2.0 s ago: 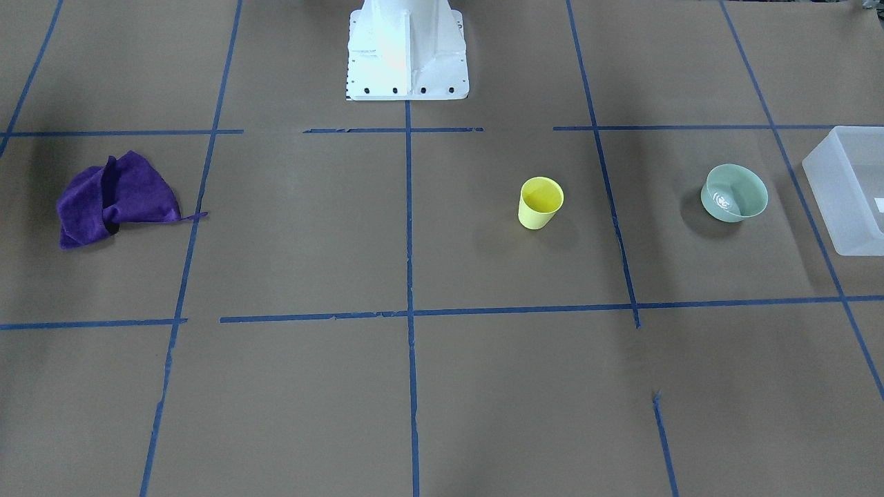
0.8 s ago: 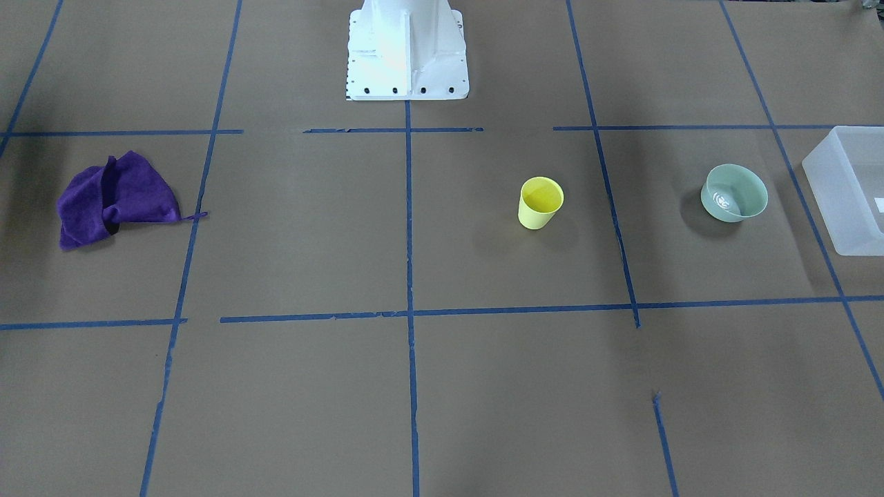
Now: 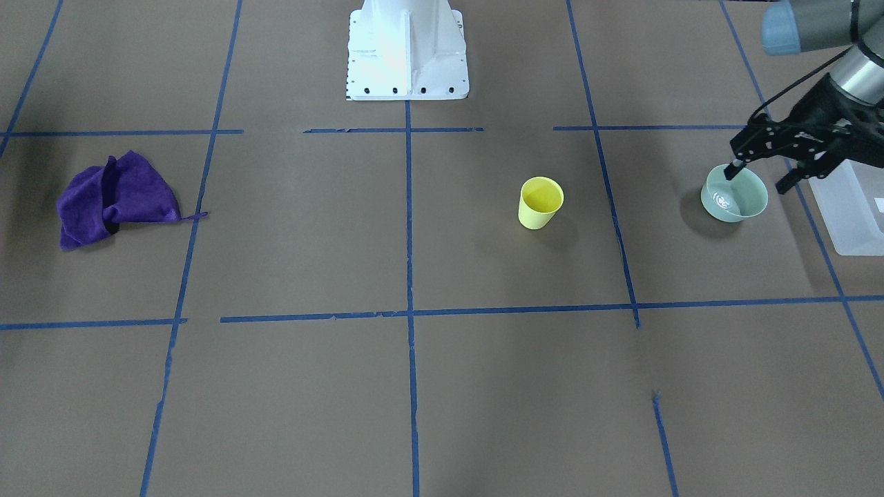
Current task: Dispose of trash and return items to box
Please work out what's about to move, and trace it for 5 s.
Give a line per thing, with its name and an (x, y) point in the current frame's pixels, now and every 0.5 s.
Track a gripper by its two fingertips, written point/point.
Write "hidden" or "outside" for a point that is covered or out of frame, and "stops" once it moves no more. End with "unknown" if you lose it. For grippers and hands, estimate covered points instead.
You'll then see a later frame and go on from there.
yellow cup: (540, 202) (540, 202) (540, 203) (540, 204) (545, 205) (578, 207) (628, 210) hidden hidden hidden (879, 200)
robot's left gripper: (712, 191)/(665, 177) (634, 193)/(588, 182) (602, 202)/(555, 197) (588, 209)/(543, 204) (573, 211)/(556, 210) (600, 205)/(598, 205) (804, 213)/(801, 213) outside outside outside outside
robot's right gripper: outside outside outside outside outside outside outside (4, 228)/outside (12, 226)/outside (14, 226)/outside (33, 223)/outside

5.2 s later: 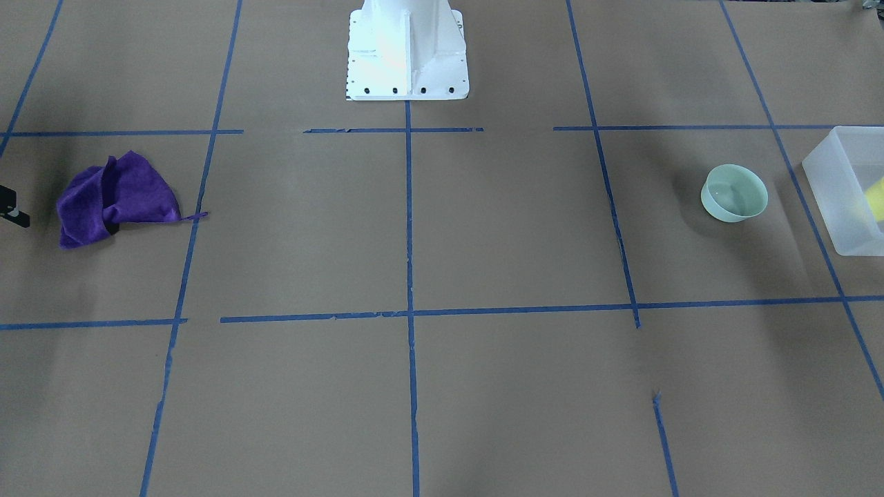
purple cloth: (113, 199) (113, 199) (113, 199) (114, 199) (92, 204) hidden hidden hidden hidden hidden hidden
robot's left gripper: outside outside outside outside/(876, 193) (837, 202)/(806, 201) (828, 206)/(796, 201) (837, 205)/(790, 196) (817, 204)/(768, 193) (789, 204)/(744, 194) (775, 202)/(734, 193) (756, 201)/(748, 199)
robot's right gripper: (56, 220)/(7, 240) (117, 190)/(71, 201) (107, 180)/(60, 187) (103, 188)/(73, 191) (85, 186)/(82, 187) outside outside outside outside outside outside

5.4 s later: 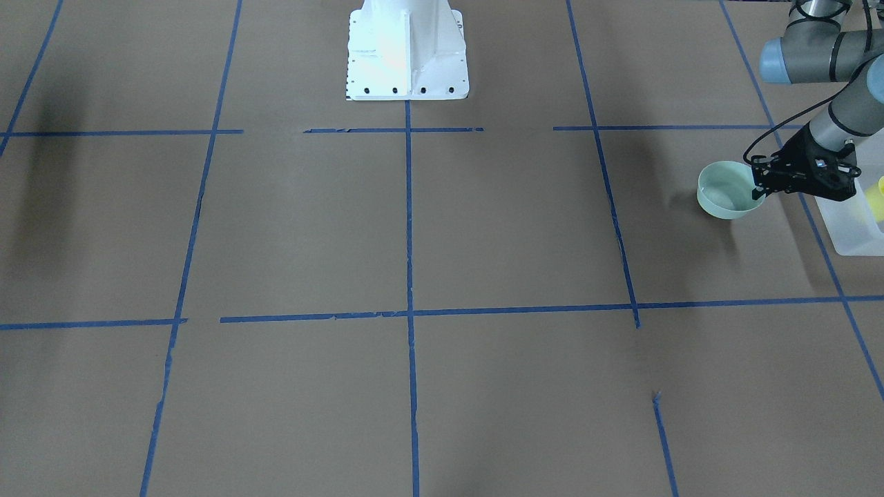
robot's left gripper: (758, 197)/(757, 197) outside outside outside outside outside outside outside outside outside/(862, 159) outside/(855, 172)
robot's right gripper: outside (2, 152)/outside (25, 155)/outside (30, 156)/outside (30, 156)/outside (30, 155)/outside (29, 156)/outside outside outside outside outside

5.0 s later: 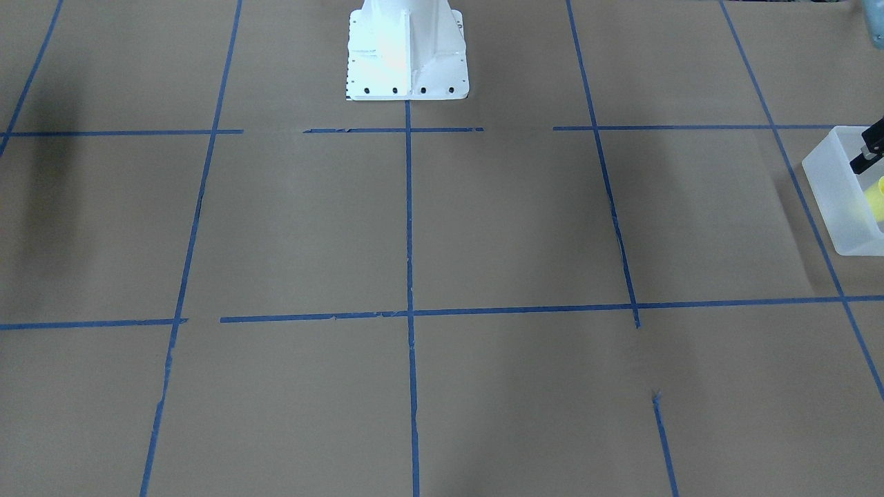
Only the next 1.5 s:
robot's left gripper: outside/(855, 172) outside/(866, 179) outside outside

